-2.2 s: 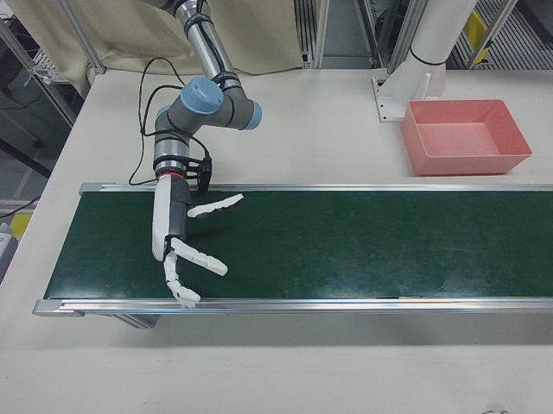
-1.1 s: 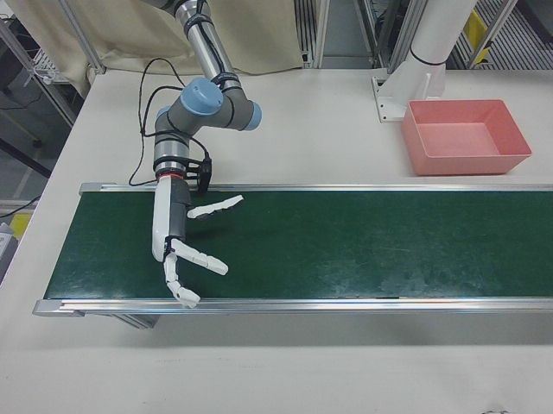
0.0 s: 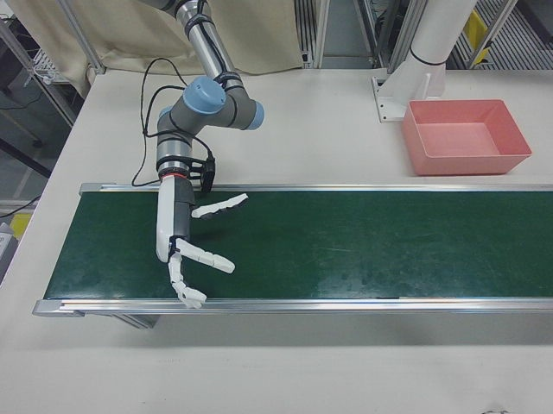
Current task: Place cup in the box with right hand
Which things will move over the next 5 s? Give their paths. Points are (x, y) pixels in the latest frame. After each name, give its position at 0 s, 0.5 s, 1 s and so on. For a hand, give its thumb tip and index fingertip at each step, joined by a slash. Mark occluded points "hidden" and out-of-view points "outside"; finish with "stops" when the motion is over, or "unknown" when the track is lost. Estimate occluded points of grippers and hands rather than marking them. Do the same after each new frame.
blue plastic cup: hidden hidden hidden hidden hidden hidden hidden hidden (551, 235) (535, 235) (512, 233)
white five-fingered robot hand: (246, 196)/(233, 268) (245, 196)/(230, 269) (246, 196)/(230, 267) (248, 196)/(233, 264) (248, 195)/(232, 265) (248, 195)/(230, 266) (252, 196)/(235, 268) (258, 197)/(243, 269) (265, 199)/(251, 270) (270, 199)/(258, 270) (274, 199)/(264, 269)

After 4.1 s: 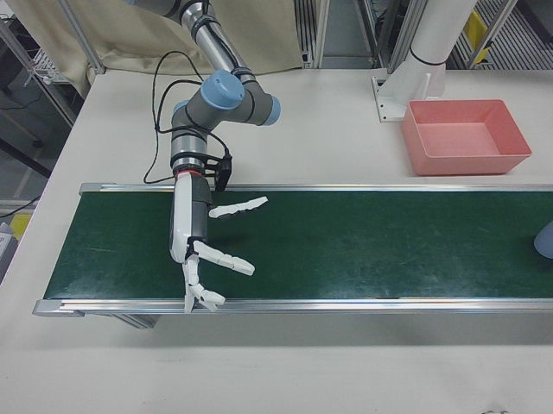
blue plastic cup: (551, 235) (530, 234) (507, 233) (484, 232) (454, 232) (424, 231) (393, 231) (361, 231) (330, 231) (299, 231) (276, 231)
white five-fingered robot hand: (266, 199)/(253, 271) (271, 199)/(259, 270) (276, 199)/(265, 269) (280, 198)/(271, 268) (281, 199)/(273, 268) (283, 199)/(275, 268) stops

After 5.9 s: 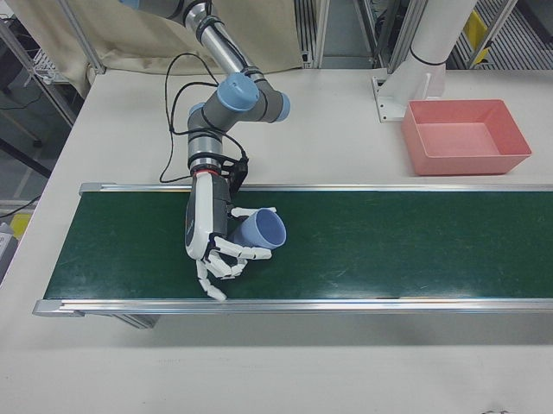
blue plastic cup: (259, 229) (329, 189) (397, 149) (459, 110) (481, 105) (476, 122) (471, 140) (471, 143) (474, 140) (474, 140) (477, 146)
white five-fingered robot hand: (275, 210)/(270, 254) (337, 170)/(349, 201) (399, 132)/(422, 151) (460, 95)/(484, 109) (483, 78)/(512, 95) (481, 72)/(519, 100) (478, 66)/(525, 105) (451, 91)/(497, 121) (412, 128)/(453, 142) (283, 145)/(289, 208) (172, 159)/(144, 223)

